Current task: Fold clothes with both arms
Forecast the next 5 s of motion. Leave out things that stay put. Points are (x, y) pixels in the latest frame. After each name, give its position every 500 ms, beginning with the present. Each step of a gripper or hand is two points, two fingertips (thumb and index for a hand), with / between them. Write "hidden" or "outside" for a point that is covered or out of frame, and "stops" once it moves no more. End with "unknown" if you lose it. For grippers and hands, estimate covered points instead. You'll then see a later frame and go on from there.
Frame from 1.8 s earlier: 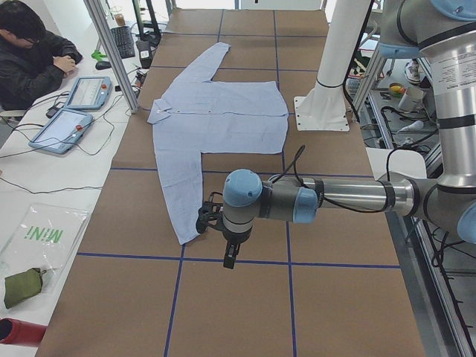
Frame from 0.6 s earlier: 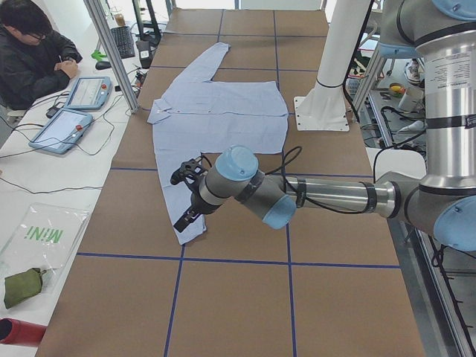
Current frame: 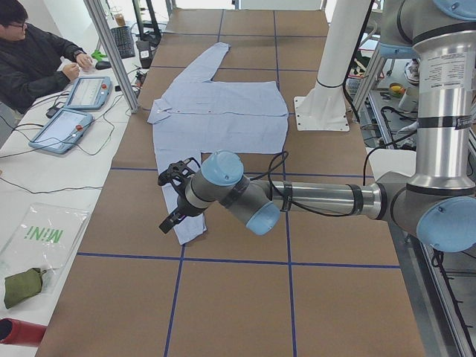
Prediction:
human hand on the right: (86, 60)/(90, 67) (83, 60)/(87, 66) (80, 60)/(84, 64) (82, 59)/(85, 63) (84, 57)/(88, 62) (86, 57)/(89, 62) (84, 57)/(87, 62) (82, 57)/(85, 62) stops
robot's right gripper: (231, 10)/(229, 5) (225, 34)/(226, 29) (225, 43)/(226, 39) (226, 45)/(227, 42) (226, 47)/(227, 43) (227, 48)/(228, 45) (228, 48)/(228, 47) (225, 45)/(225, 45) (210, 48)/(210, 48) (198, 70)/(198, 70) (194, 90)/(194, 90)

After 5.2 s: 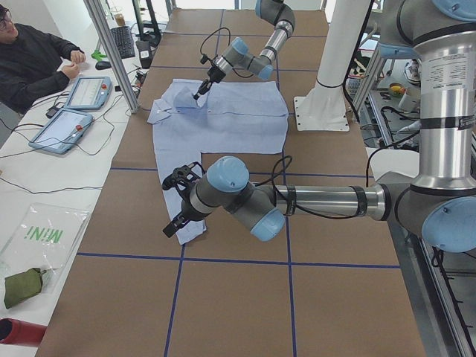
human hand on the right: (80, 56)/(83, 62) (80, 58)/(84, 64) (82, 58)/(86, 63) (85, 56)/(89, 62) (87, 55)/(91, 60) (88, 54)/(93, 59) (85, 55)/(90, 60) (82, 57)/(86, 63) (79, 58)/(82, 65) (82, 56)/(86, 62) (85, 55)/(89, 60)
robot's left gripper: (169, 232)/(190, 214) (169, 233)/(190, 215) (169, 234)/(190, 216) (170, 235)/(190, 217) (169, 237)/(187, 217) (175, 243)/(189, 221) (184, 250)/(194, 228) (192, 249)/(198, 227) (198, 237)/(200, 221) stops
robot's right gripper: (195, 99)/(195, 99) (201, 111)/(201, 111) (205, 112)/(205, 111) (204, 117)/(203, 107) (196, 107)/(197, 95) (196, 77)/(196, 68) (205, 45)/(201, 37) (210, 30)/(206, 23) stops

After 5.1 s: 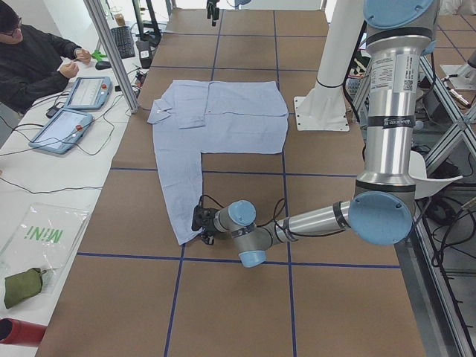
light blue shirt: (207, 134) (208, 132) (209, 129) (210, 127) (214, 123) (216, 119) stops
robot's left gripper: (201, 237)/(203, 223) (205, 230)/(206, 230) (204, 206)/(204, 205) (194, 159)/(194, 158) (194, 118)/(194, 118) (200, 92)/(200, 92) (208, 87)/(209, 86) (218, 89)/(218, 88) (222, 93)/(225, 82) (232, 102)/(237, 88) (244, 122)/(249, 108)
robot's right gripper: (213, 28)/(209, 21) (213, 28)/(209, 21) (213, 28)/(209, 21) (213, 28)/(209, 21) (213, 28)/(209, 21) (213, 28)/(209, 21) (213, 28)/(209, 21) (213, 28)/(209, 21) (213, 27)/(210, 21) (226, 43)/(225, 36) (253, 61)/(253, 54)

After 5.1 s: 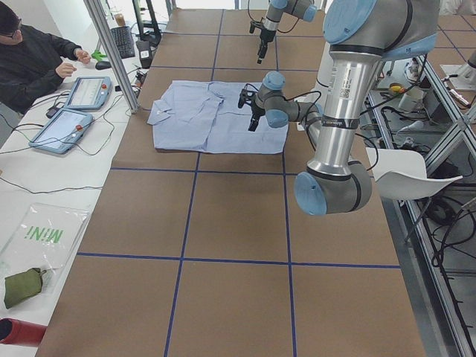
robot's left gripper: (249, 129)/(253, 114) (266, 150)/(267, 135) (274, 155)/(274, 141) (278, 155)/(278, 147) (279, 154)/(279, 148) (279, 152)/(279, 149) (279, 151)/(279, 151) (279, 149)/(279, 149) (280, 146)/(280, 146) stops
robot's right gripper: (258, 64)/(258, 56) (265, 67)/(265, 60) (265, 67)/(265, 60) (266, 68)/(266, 60) (266, 68)/(266, 60) (266, 68)/(266, 61) (267, 70)/(267, 63) (269, 76)/(269, 68) (270, 80)/(271, 76) (270, 82)/(271, 78) (272, 83)/(272, 80)

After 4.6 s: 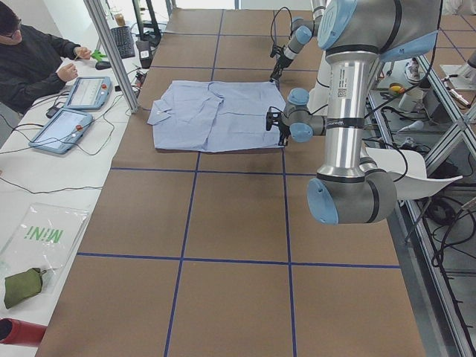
light blue shirt: (218, 117) (218, 117) (218, 117) (218, 116) (219, 114) (224, 112) (231, 108) (228, 110) (222, 114) (219, 116) (217, 117)
robot's left gripper: (280, 145)/(280, 145) (280, 145)/(280, 145) (280, 144)/(280, 144) (281, 142)/(281, 142) (281, 140)/(281, 140) (288, 122)/(288, 122) (297, 96)/(297, 96) (267, 99)/(267, 99) (231, 104)/(231, 103) (212, 113)/(212, 113) (201, 133)/(201, 133)
robot's right gripper: (270, 82)/(271, 78) (272, 83)/(272, 80) (273, 84)/(273, 81) (273, 84)/(273, 83) (272, 81)/(272, 81) (275, 61)/(275, 61) (276, 41)/(276, 41) (263, 41)/(263, 41) (237, 45)/(237, 45) (217, 49)/(217, 49) (203, 69)/(203, 69)

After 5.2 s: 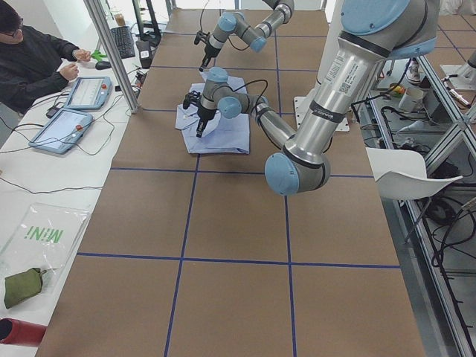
light blue shirt: (216, 118) (215, 118) (214, 118) (214, 118) (214, 118) (214, 118) (214, 119) (213, 121) (212, 123) (210, 126) (202, 135)
robot's left gripper: (198, 139)/(198, 139) (194, 140)/(194, 140) (190, 140)/(190, 140) (188, 141)/(190, 138) (198, 142)/(206, 130) (223, 152)/(228, 137) (238, 154)/(241, 140) (244, 152)/(245, 144) (246, 149)/(246, 149) (230, 160)/(230, 160) (179, 173)/(179, 173)
robot's right gripper: (199, 73)/(199, 72) (195, 70)/(195, 70) (193, 72)/(193, 72) (190, 74)/(191, 70) (192, 72)/(194, 64) (193, 71)/(195, 63) (193, 71)/(196, 64) (194, 72)/(196, 64) (195, 73)/(197, 65) stops

